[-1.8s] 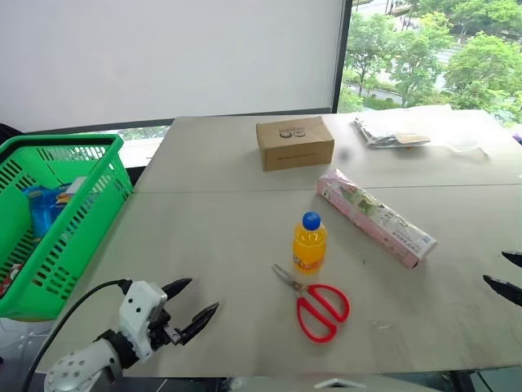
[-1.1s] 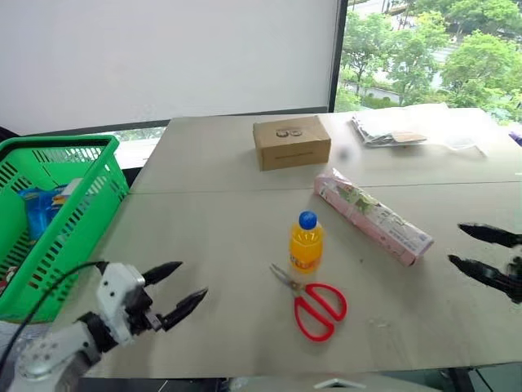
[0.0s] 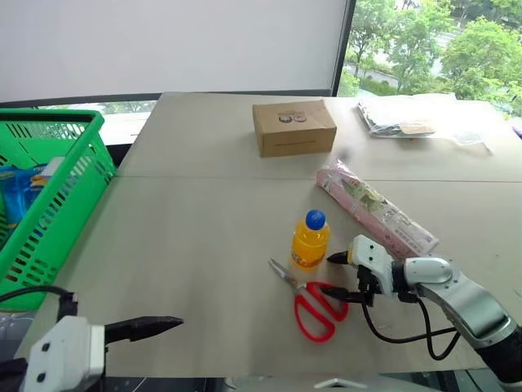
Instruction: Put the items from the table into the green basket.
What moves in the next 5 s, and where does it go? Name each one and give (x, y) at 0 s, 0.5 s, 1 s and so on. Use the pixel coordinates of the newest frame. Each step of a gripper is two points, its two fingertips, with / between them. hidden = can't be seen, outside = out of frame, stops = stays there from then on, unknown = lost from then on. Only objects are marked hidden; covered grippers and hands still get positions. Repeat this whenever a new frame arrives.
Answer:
red-handled scissors: (314, 303) (323, 302) (315, 294) (311, 275) (352, 207) (423, 155) (460, 190) (471, 211) (475, 220) stops
orange drink bottle with blue cap: (311, 241) (318, 243) (319, 243) (316, 241) (312, 240) (302, 238) (285, 240) (288, 239) (292, 238) (287, 228) (282, 219)
long pink package: (376, 212) (387, 213) (390, 213) (385, 213) (379, 214) (365, 210) (346, 206) (349, 207) stops
left gripper: (184, 321)/(193, 390) (185, 304)/(198, 373) (182, 281)/(196, 346) (182, 263)/(195, 323) (189, 214)/(207, 269) (240, 149)/(259, 193) (268, 142)/(283, 182) (272, 182)/(285, 222) (280, 223)/(294, 262) (281, 216)/(297, 246) (282, 208)/(300, 229)
right gripper: (326, 259)/(320, 289) (329, 275)/(328, 283) (323, 271)/(323, 278) (321, 249)/(320, 258) (364, 196)/(363, 202) (440, 158)/(439, 162) (482, 162)/(484, 171) (454, 184)/(451, 204) (415, 211)/(410, 244) (403, 207)/(399, 245) (391, 204)/(388, 247)

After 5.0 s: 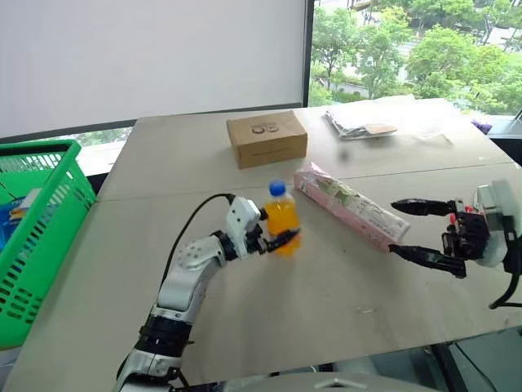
red-handled scissors: (471, 220) (487, 228) (509, 249) (516, 258) (510, 252) (503, 243) (494, 235) (492, 233) stops
orange drink bottle with blue cap: (282, 219) (109, 138) hidden (6, 248) hidden hidden hidden hidden hidden hidden hidden
long pink package: (351, 207) (360, 209) (379, 219) (386, 224) (381, 221) (372, 217) (364, 211) (295, 156) (210, 143) (235, 180) (260, 217)
left gripper: (282, 208)/(300, 229) (116, 131)/(141, 141) outside outside outside outside (191, 179)/(213, 214) (205, 149)/(225, 171) (230, 135)/(259, 143) (240, 139)/(261, 150) (249, 144)/(264, 157)
right gripper: (391, 204)/(388, 247) (314, 154)/(307, 195) (285, 140)/(276, 180) (294, 144)/(284, 181) (327, 170)/(315, 201) (364, 202)/(350, 226) (391, 225)/(377, 243) (338, 201)/(325, 212) (297, 218)/(282, 233) (292, 213)/(280, 238) (288, 209)/(278, 244)

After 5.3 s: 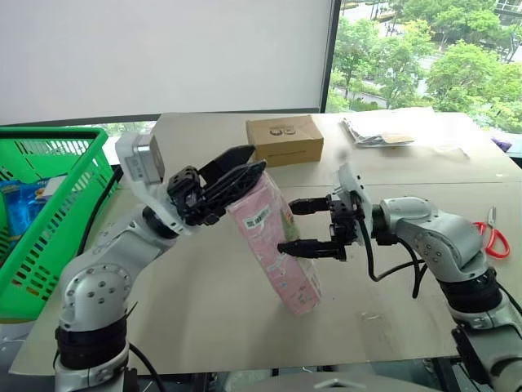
long pink package: (275, 239) (276, 240) (276, 239) (276, 236) (276, 232) (274, 223) (268, 213) (236, 182) (170, 125) (104, 68) hidden
left gripper: (255, 147)/(266, 162) (258, 146)/(269, 161) (258, 145)/(269, 159) (253, 145)/(262, 154) (240, 142)/(253, 162) (246, 149)/(260, 168) (248, 154)/(266, 170) (226, 145)/(249, 159) (162, 86)/(187, 94) (98, 28)/(124, 30) outside
right gripper: (285, 206)/(277, 247) (282, 220)/(272, 253) (276, 236)/(265, 256) (275, 232)/(263, 251) (274, 226)/(263, 244) (272, 218)/(261, 235) (266, 213)/(255, 229) (265, 201)/(255, 220) (274, 176)/(266, 205) (283, 151)/(277, 190) (283, 129)/(278, 175)

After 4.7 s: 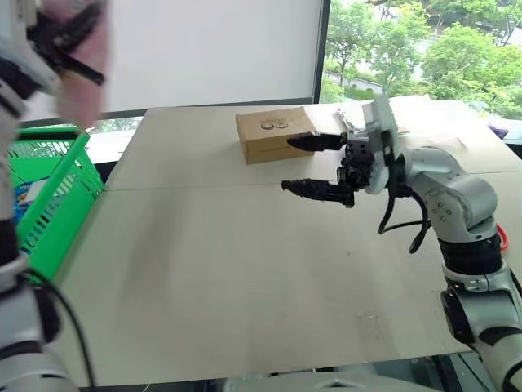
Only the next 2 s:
long pink package: (77, 45) hidden hidden (3, 233) hidden
left gripper: (72, 4)/(99, 4) outside outside outside (120, 109)/(164, 119)
right gripper: (286, 141)/(281, 185) (281, 130)/(277, 176) (278, 133)/(273, 177) (275, 133)/(270, 177) (306, 148)/(293, 180)

